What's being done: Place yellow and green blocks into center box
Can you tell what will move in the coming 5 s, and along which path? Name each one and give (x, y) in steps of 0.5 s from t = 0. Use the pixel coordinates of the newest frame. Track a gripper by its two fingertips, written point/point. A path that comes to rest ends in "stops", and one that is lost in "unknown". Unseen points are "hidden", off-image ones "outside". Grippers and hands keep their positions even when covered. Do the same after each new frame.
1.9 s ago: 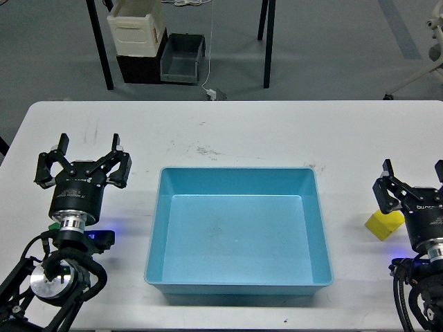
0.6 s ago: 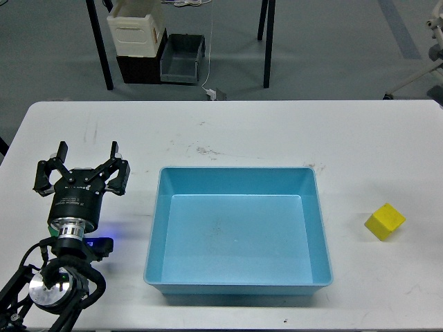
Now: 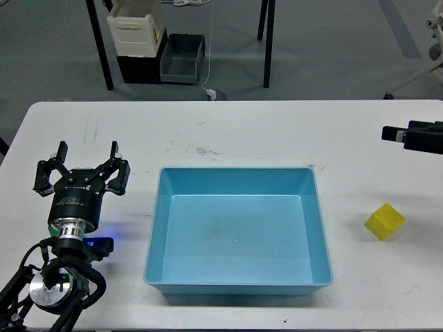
yellow block: (385, 222) (385, 222) (385, 222) (385, 222) (390, 217) (385, 177) (317, 137) (274, 175) (260, 222) (258, 232) (258, 232)
robot's left gripper: (70, 143)/(117, 143) (70, 142)/(116, 143) (71, 137)/(118, 138) (71, 137)/(118, 138) (69, 135)/(116, 136) (68, 135)/(115, 136) (62, 132)/(109, 132) (49, 130)/(97, 128) (43, 125)/(91, 123) (32, 105)/(83, 111) (18, 52)/(60, 87)
robot's right gripper: (384, 132)/(408, 127) (380, 198)/(405, 183) (376, 216)/(399, 196) (375, 226)/(398, 205) (390, 223)/(398, 217) (398, 160)/(398, 160) (313, 95)/(313, 95) (271, 189)/(271, 188) (260, 239)/(266, 203) (245, 210)/(258, 177) (189, 136)/(212, 112)

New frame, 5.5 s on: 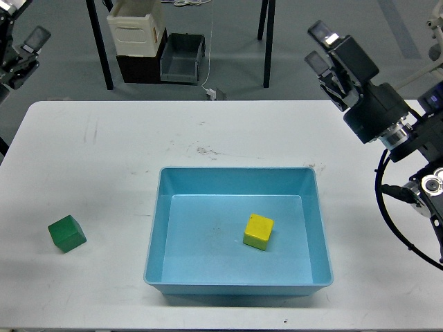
green block: (67, 233) (67, 233) (67, 233) (67, 233) (67, 233) (67, 233) (67, 233) (75, 186) (138, 159) (217, 195) (224, 219)
robot's left gripper: outside/(40, 30) (75, 26)/(74, 45) (107, 173)/(82, 148) (83, 229)/(64, 197) (79, 236)/(59, 207) (78, 233)/(61, 209) (73, 234)/(66, 224) (80, 189)/(75, 182) (139, 152)/(135, 141) (243, 196)/(240, 183) (227, 224)/(224, 201)
robot's right gripper: (306, 26)/(303, 53) (426, 78)/(385, 109) (438, 113)/(395, 139) (436, 125)/(394, 151) (434, 128)/(393, 154) (434, 129)/(393, 155) (433, 130)/(392, 155) (433, 131)/(392, 157) (432, 134)/(391, 160) (433, 137)/(392, 162) (434, 138)/(393, 163)

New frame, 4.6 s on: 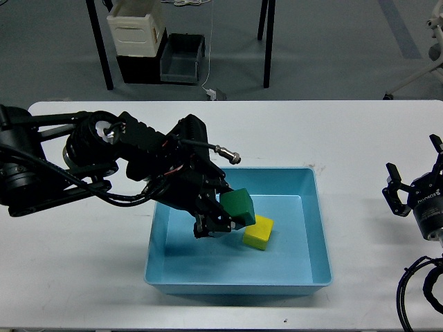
green block: (237, 208) (219, 222) (218, 222) (217, 220) (215, 217) (215, 217) (218, 219) stops
robot's left gripper: (243, 211)/(241, 198) (225, 232)/(223, 203) (227, 234)/(224, 200) (223, 234)/(220, 203) (221, 230)/(217, 196) (217, 225)/(213, 199) (214, 226)/(209, 191) (275, 163)/(253, 147) (208, 38)/(224, 80) (75, 83)/(123, 105) (66, 142)/(112, 145)
robot's right gripper: (433, 137)/(392, 162) (433, 139)/(392, 164) (431, 140)/(390, 165) (431, 142)/(390, 167) (430, 143)/(390, 168) (431, 143)/(391, 168) (431, 143)/(391, 168) (422, 132)/(382, 158) (436, 105)/(383, 120) (424, 138)/(376, 143) (432, 166)/(386, 167)

